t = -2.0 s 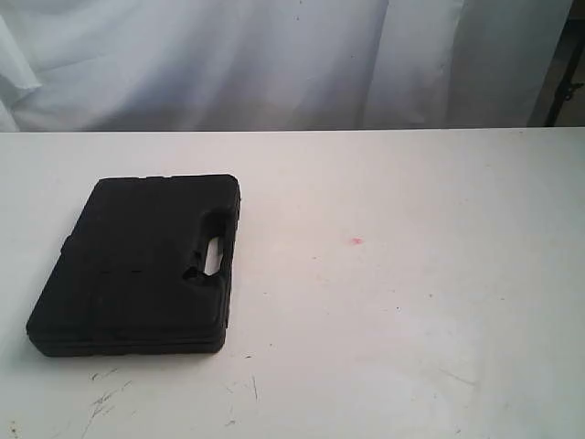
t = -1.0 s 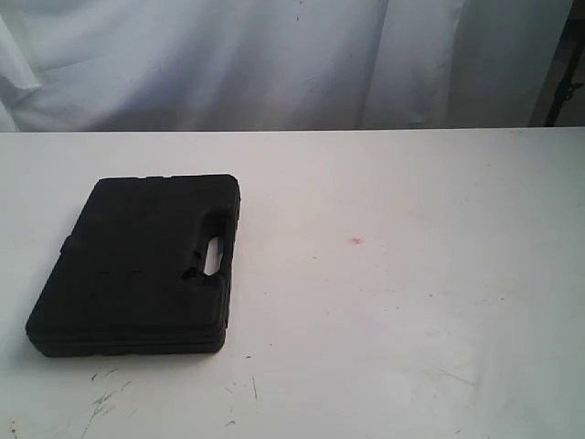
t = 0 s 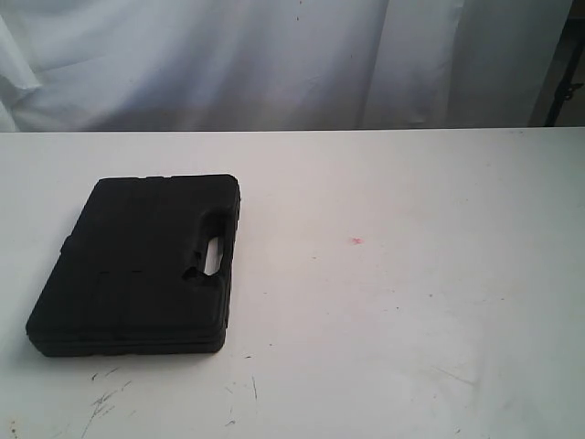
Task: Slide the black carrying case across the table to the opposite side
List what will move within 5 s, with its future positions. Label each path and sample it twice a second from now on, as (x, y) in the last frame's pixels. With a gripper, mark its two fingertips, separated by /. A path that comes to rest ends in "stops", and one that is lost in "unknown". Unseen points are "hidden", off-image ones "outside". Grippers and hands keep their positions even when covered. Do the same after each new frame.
black carrying case: (144, 264) (144, 264) (144, 264) (144, 264) (144, 264) (144, 264) (144, 264) (144, 264) (145, 263) (181, 263) (225, 265)
robot's left gripper: outside outside (58, 142)/(58, 142) (167, 180)/(173, 179) (204, 205)/(239, 202) (225, 235)/(253, 232) (221, 246)/(249, 244) (221, 245)/(249, 243) (229, 250)/(240, 249) (263, 252)/(274, 250) (316, 252)/(327, 249)

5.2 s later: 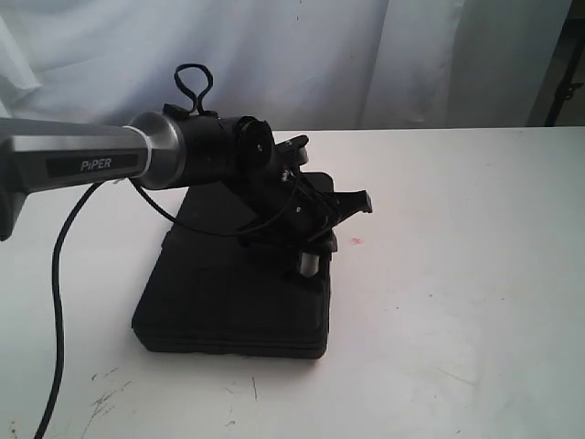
black carrying case: (243, 265) (267, 261) (290, 257) (303, 254) stops
robot's left gripper: (329, 250)/(340, 247) (346, 254)/(356, 251) (377, 246)/(388, 243) (385, 235)/(395, 231) (382, 230)/(411, 220) (381, 203)/(404, 197) (336, 159)/(336, 159) (283, 159)/(283, 159) (188, 216)/(188, 216) (82, 247)/(82, 247) (45, 254)/(45, 254)

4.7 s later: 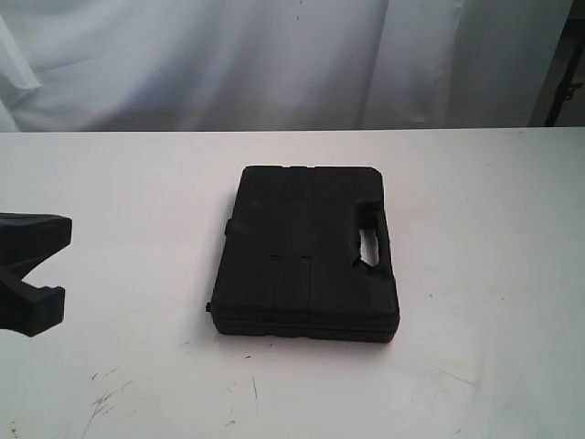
robot's left gripper: (66, 234)/(66, 234) outside outside outside outside outside stops

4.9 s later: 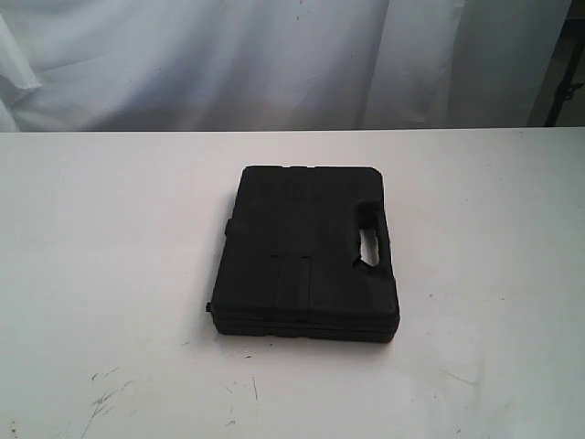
black carrying case: (306, 253) (306, 253) (306, 253) (306, 253) (306, 253) (306, 253) (306, 253) (317, 257) (328, 261) (352, 266) (415, 268)
robot's right gripper: outside outside outside (528, 216)/(528, 216) (451, 223)/(451, 223) (402, 217)/(418, 219) (372, 218)/(396, 219) (373, 237)/(396, 237) (380, 242)/(392, 242) (418, 251)/(431, 250) (477, 253)/(491, 252)

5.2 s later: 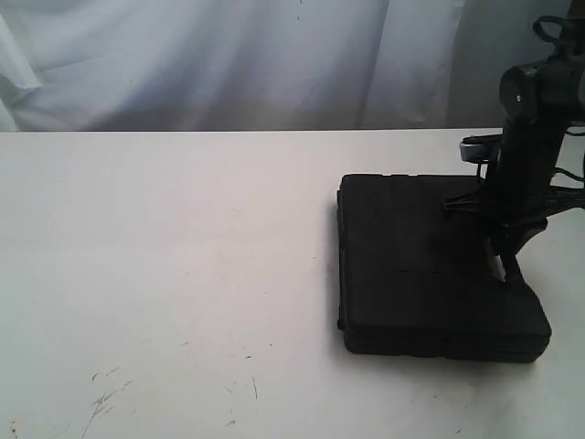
black carrying case: (436, 268) (456, 266) (462, 266) (467, 265) stops
robot's right gripper: (497, 253)/(511, 252) (517, 252)/(530, 251) (526, 252)/(539, 251) (520, 244)/(544, 242) (519, 155)/(532, 157) (583, 77)/(583, 77) outside outside outside outside outside

